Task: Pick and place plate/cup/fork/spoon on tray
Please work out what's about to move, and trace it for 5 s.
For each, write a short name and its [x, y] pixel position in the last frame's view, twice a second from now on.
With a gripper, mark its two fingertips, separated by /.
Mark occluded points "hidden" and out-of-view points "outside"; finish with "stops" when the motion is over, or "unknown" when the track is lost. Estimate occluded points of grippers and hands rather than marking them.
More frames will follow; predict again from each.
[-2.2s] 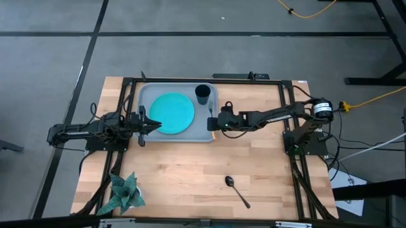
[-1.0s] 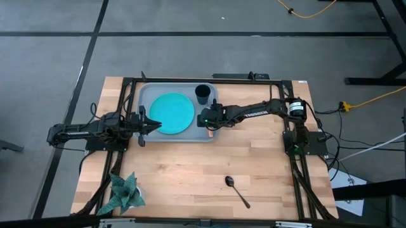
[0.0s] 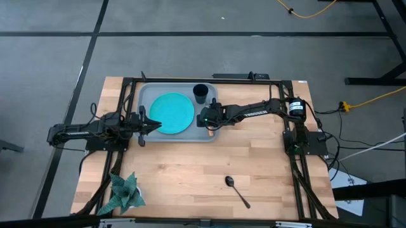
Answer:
robot's right gripper: [208, 121]/[211, 121] [208, 119]/[210, 119] [208, 119]/[211, 119] [208, 119]/[211, 120] [209, 120]/[212, 120] [208, 119]/[212, 119] [220, 133]/[223, 131] [233, 171]/[236, 168] [232, 186]/[235, 183] [236, 195]/[239, 192] [236, 193]/[239, 190]

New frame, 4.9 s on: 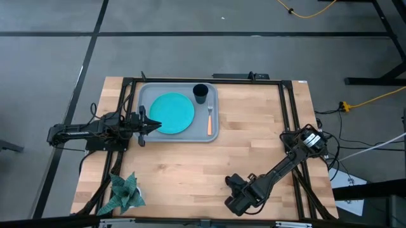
black spoon: [237, 192] [237, 192] [237, 191] [230, 185] [213, 147] [203, 124] [202, 117] stops
robot's right gripper: [236, 194]/[238, 191] [236, 193]/[239, 190] [238, 190]/[239, 189] [231, 185]/[231, 185] [215, 143]/[215, 143] [198, 120]/[198, 120] [203, 117]/[203, 117] stops

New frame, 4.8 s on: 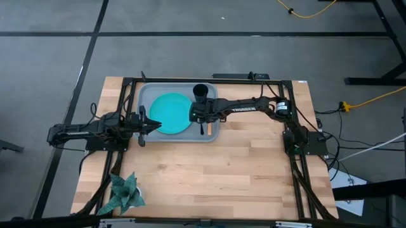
robot's right gripper: [204, 118]/[206, 118] [201, 116]/[203, 116] [199, 118]/[199, 118] [198, 119]/[198, 119] [198, 118]/[198, 118] [201, 117]/[201, 117] [201, 115]/[201, 115] [199, 111]/[199, 111] [196, 109]/[197, 109] stops

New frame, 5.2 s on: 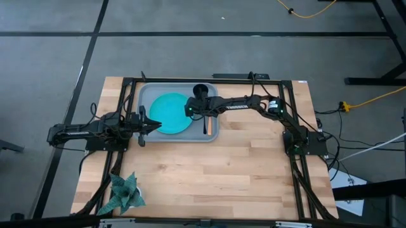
robot's right gripper: [200, 107]/[200, 107] [197, 107]/[197, 107] [194, 118]/[194, 117] [202, 126]/[203, 125] [204, 135]/[204, 134] [196, 133]/[196, 132] [195, 132]/[195, 131] [232, 124]/[232, 123] [246, 133]/[246, 133] [252, 131]/[252, 131] [254, 129]/[254, 129]

